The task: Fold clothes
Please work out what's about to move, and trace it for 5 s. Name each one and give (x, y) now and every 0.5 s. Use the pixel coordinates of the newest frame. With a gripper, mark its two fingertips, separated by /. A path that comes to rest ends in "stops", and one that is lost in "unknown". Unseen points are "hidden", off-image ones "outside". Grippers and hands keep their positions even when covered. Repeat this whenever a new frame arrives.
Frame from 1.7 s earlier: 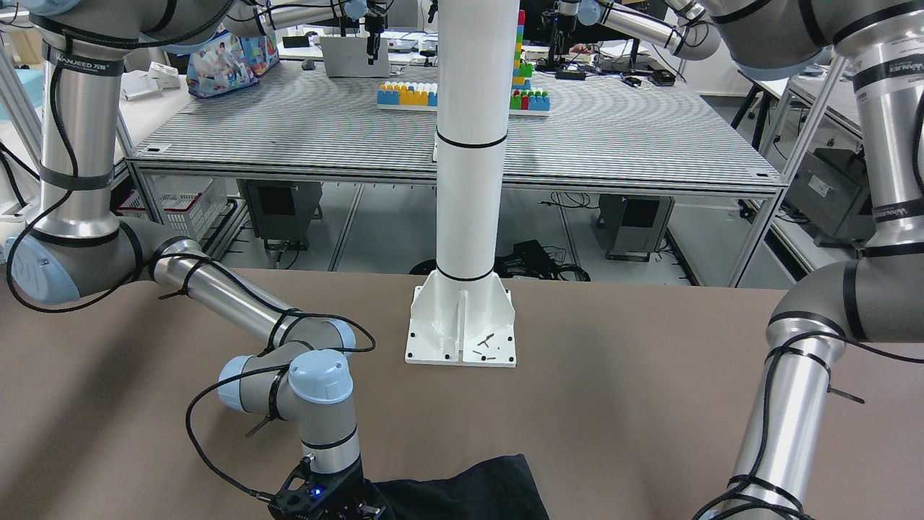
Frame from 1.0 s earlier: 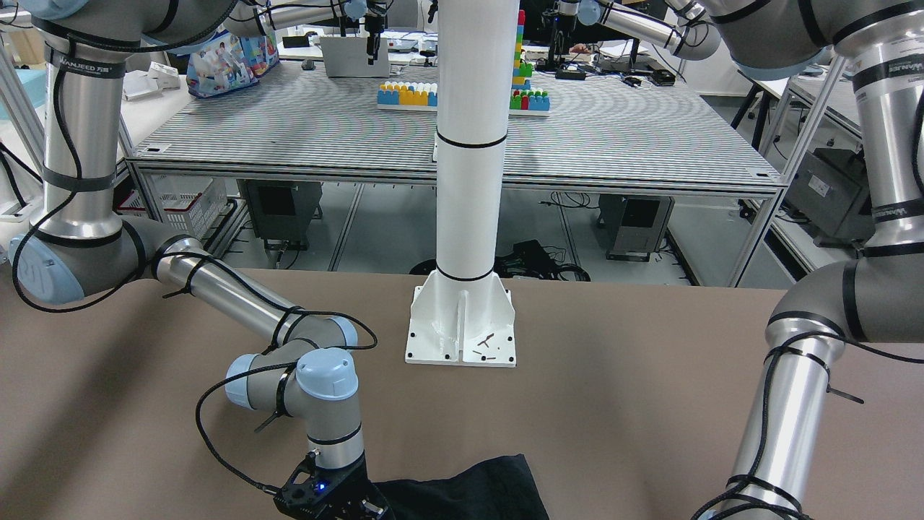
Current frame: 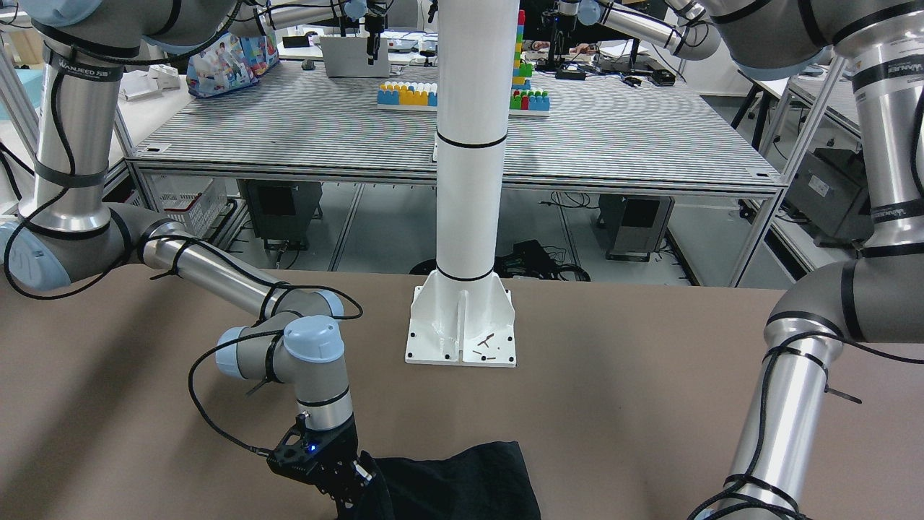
black garment: (448, 490) (443, 486) (438, 482) stops
left gripper: (351, 510)/(358, 507) (352, 491)/(365, 486) (353, 473)/(372, 464) (354, 455)/(380, 444) (355, 441)/(392, 437) (357, 430)/(401, 430) (369, 425)/(397, 429) (375, 428)/(397, 430) (378, 428)/(395, 430) stops

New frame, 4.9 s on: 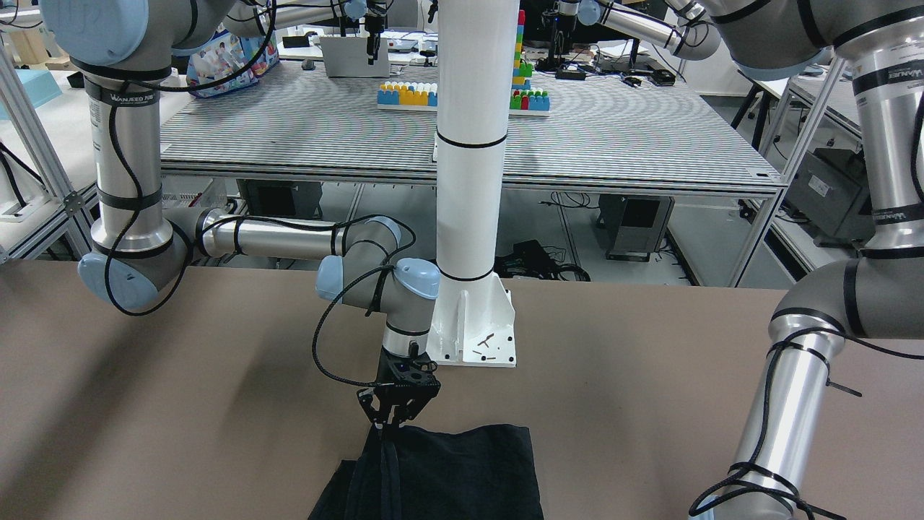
left gripper: (383, 429)/(391, 430) (386, 429)/(393, 430) (387, 428)/(393, 430) (370, 421)/(376, 422) (354, 416)/(363, 417) (345, 426)/(377, 427) (337, 436)/(391, 437) (334, 467)/(395, 471) (331, 498)/(398, 505) (327, 507)/(395, 512) (325, 508)/(393, 513)

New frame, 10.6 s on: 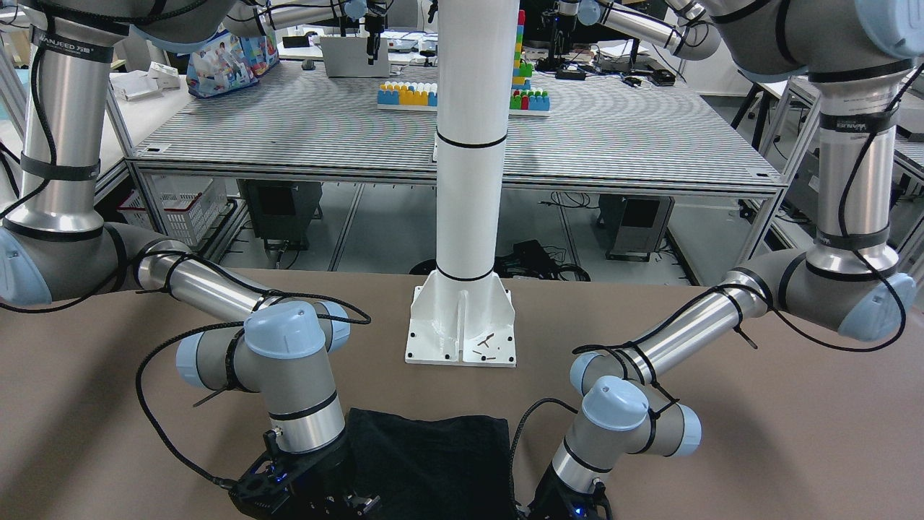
black garment: (410, 472) (410, 472) (424, 472) (438, 472) (452, 471) stops
right gripper: outside outside outside outside outside outside (567, 456)/(606, 464) (548, 441)/(584, 448) (529, 427)/(562, 432) (525, 425)/(550, 428) (529, 429)/(547, 431)

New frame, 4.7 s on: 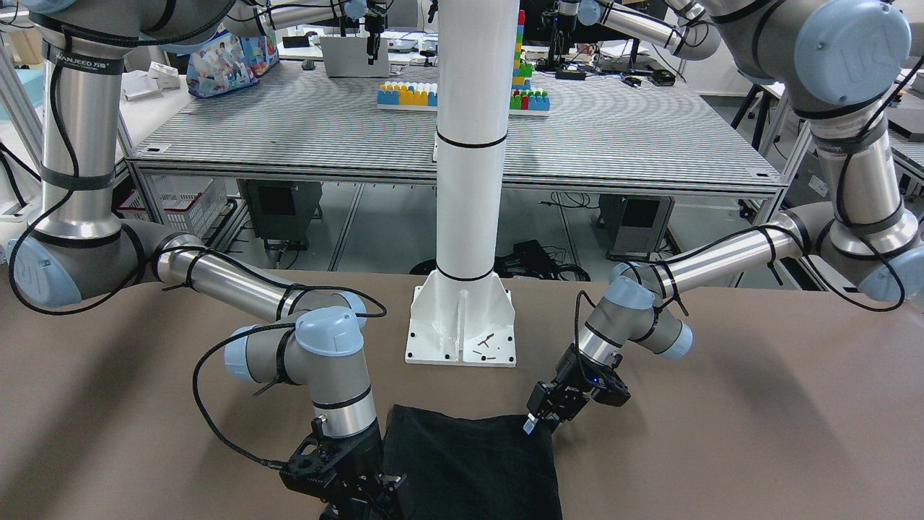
left gripper: outside outside outside (338, 457)/(379, 456) (360, 431)/(395, 432) (370, 436)/(400, 436) (379, 440)/(401, 438) (388, 442)/(398, 440) (385, 433)/(392, 431) (379, 418)/(386, 415) (373, 422)/(381, 419)
right gripper: (527, 429)/(547, 430) (531, 430)/(546, 431) (535, 430)/(545, 431) (539, 430)/(544, 432) (540, 430)/(544, 432) (540, 429)/(545, 431) (540, 429)/(546, 430) (540, 429)/(546, 430) (536, 419)/(542, 421) (530, 401)/(536, 404) (529, 400)/(537, 404)

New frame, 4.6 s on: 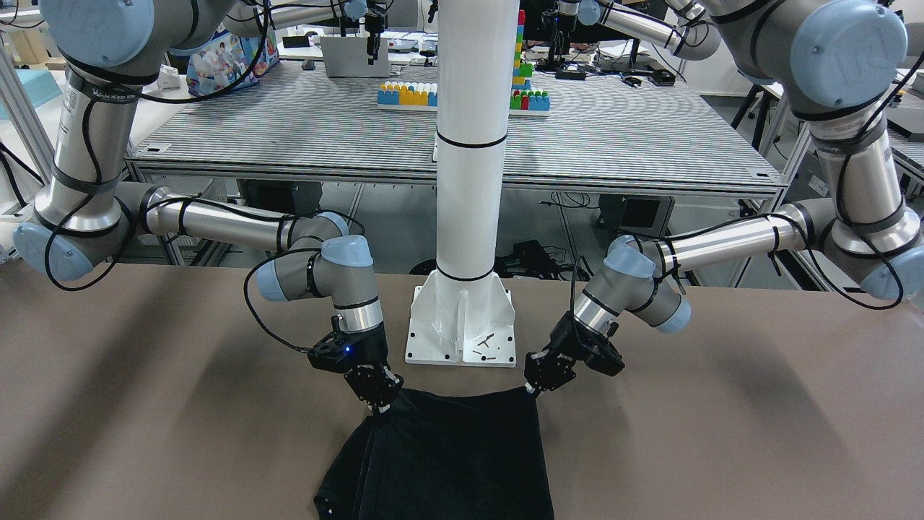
black garment: (445, 458) (445, 459) (445, 460) (446, 477) (449, 505) hidden hidden hidden hidden hidden hidden
left gripper: (378, 412)/(385, 409) (372, 424)/(380, 421) (365, 437)/(375, 434) outside outside outside outside outside outside outside outside
right gripper: (527, 390)/(533, 393) (530, 402)/(538, 406) (533, 414)/(542, 418) outside outside outside outside outside outside outside outside

